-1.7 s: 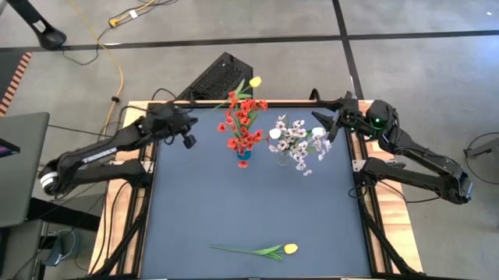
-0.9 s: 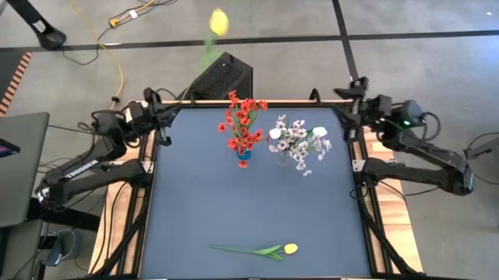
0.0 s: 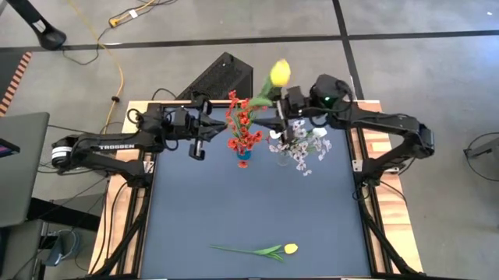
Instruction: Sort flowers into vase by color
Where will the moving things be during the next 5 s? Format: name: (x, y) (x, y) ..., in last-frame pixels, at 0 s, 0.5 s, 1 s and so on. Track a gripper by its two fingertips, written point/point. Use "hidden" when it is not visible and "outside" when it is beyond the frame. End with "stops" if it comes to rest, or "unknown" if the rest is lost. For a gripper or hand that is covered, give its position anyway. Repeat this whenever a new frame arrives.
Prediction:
yellow tulip: (259, 97) (263, 89) (261, 87) (254, 87) (242, 81) (240, 83) (236, 85) (236, 83) (231, 83) (211, 81) (178, 95)
robot's left gripper: (226, 125)/(226, 125) (230, 123)/(230, 123) (231, 121)/(231, 121) (229, 116)/(229, 123) (227, 110)/(227, 124) (241, 106)/(242, 120) (241, 101)/(242, 116) (244, 100)/(245, 113) (244, 106)/(244, 108) (226, 97)/(226, 97) (192, 107)/(192, 107)
robot's right gripper: (254, 120)/(250, 104) (238, 129)/(234, 113) (232, 120)/(231, 115) (233, 113)/(233, 113) (238, 121)/(238, 120) (238, 125)/(238, 125) (238, 125)/(238, 125) (238, 124)/(238, 123) (238, 124)/(238, 122) (247, 120)/(246, 109) (289, 124)/(289, 113)

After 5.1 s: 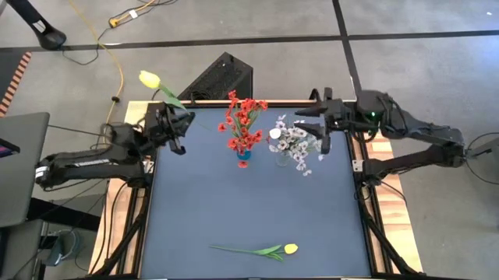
yellow tulip: (172, 98) (196, 107) (205, 107) (214, 107) (223, 107) (232, 109) (238, 114) (239, 116) (234, 119) (231, 120) (230, 121)
robot's left gripper: (195, 113)/(195, 113) (213, 123)/(213, 123) (231, 123)/(231, 123) (233, 125)/(233, 125) (235, 125)/(235, 125) (240, 128)/(240, 128) (245, 134)/(245, 134) (245, 135)/(246, 136) (243, 133)/(245, 138) (225, 140)/(226, 146) (223, 176)/(221, 184)
robot's right gripper: (293, 125)/(294, 114) (294, 138)/(295, 129) (301, 138)/(302, 129) (308, 139)/(308, 129) (305, 139)/(306, 130) stops

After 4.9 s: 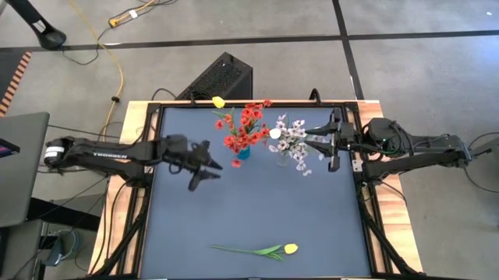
yellow tulip: (260, 250) (260, 250) (260, 250) (261, 256) (257, 237) (250, 216) (242, 217) (266, 215) (271, 208) (274, 205) (268, 202)
robot's left gripper: (222, 169)/(221, 176) (228, 208)/(226, 216) (244, 244)/(241, 253) (245, 250)/(243, 258) (243, 250)/(243, 250) (232, 212)/(232, 212) (229, 219)/(229, 219) (255, 221)/(255, 221) (260, 212)/(260, 212) (261, 211)/(261, 211) (266, 206)/(265, 212)
robot's right gripper: (305, 142)/(306, 132) (307, 163)/(305, 153) (305, 218)/(301, 209) (304, 247)/(301, 237) (299, 259)/(297, 250) (298, 258)/(296, 248) (279, 227)/(280, 218) (255, 221)/(254, 211) (249, 214)/(248, 204) (248, 211)/(248, 211) (251, 214)/(251, 214)

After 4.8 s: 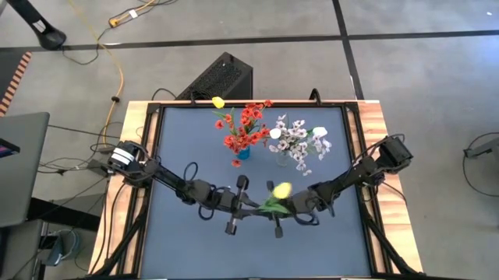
yellow tulip: (271, 203) (265, 201) (260, 198) (258, 197) (257, 196) (257, 196) (257, 195) (252, 189) (230, 170) (204, 151) (200, 129)
robot's left gripper: (264, 210)/(263, 212) (266, 206)/(264, 213) (264, 204)/(262, 212) (262, 204)/(260, 209) (260, 205)/(259, 209) (258, 203)/(257, 208) (258, 202)/(258, 203) (253, 196)/(253, 196) (227, 181)/(227, 181) (210, 156)/(210, 156) (213, 137)/(213, 137)
robot's right gripper: (249, 213)/(249, 213) (255, 214)/(255, 214) (254, 211)/(254, 211) (254, 210)/(254, 210) (254, 209)/(254, 208) (254, 209)/(254, 209) (254, 209)/(254, 208) (255, 210)/(254, 204) (262, 208)/(261, 200) (262, 204)/(261, 196) (260, 202)/(259, 194)

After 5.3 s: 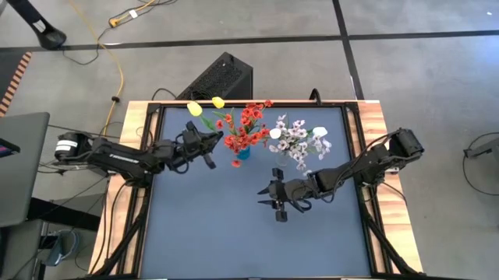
yellow tulip: (211, 125) (215, 125) (215, 121) (224, 120) (232, 122) (238, 125) (235, 128) stops
robot's left gripper: (223, 133)/(223, 133) (226, 132)/(226, 132) (226, 129)/(226, 129) (231, 129)/(231, 129) (238, 133)/(238, 133) (244, 138)/(244, 138) (238, 135)/(240, 138) (225, 143)/(227, 148) (221, 166)/(221, 172) (213, 162)/(213, 168) (201, 159)/(201, 164)
robot's right gripper: (259, 202)/(258, 194) (259, 202)/(259, 195) (259, 202)/(259, 195) (259, 201)/(259, 193) (259, 201)/(259, 193) (260, 202)/(259, 194) (260, 202)/(260, 194) (266, 200)/(265, 192) (280, 193)/(280, 185) (290, 175)/(291, 170) (302, 164)/(302, 164)

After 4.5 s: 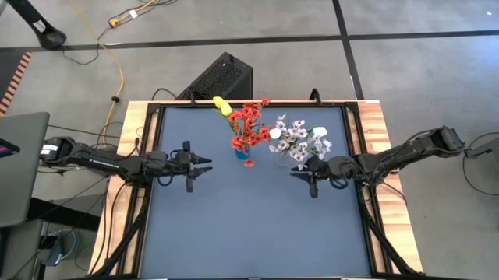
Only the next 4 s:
robot's left gripper: (213, 162)/(213, 168) (201, 159)/(201, 164) (195, 159)/(196, 165) stops
robot's right gripper: (290, 175)/(291, 170) (302, 164)/(302, 164) (306, 161)/(306, 161) stops

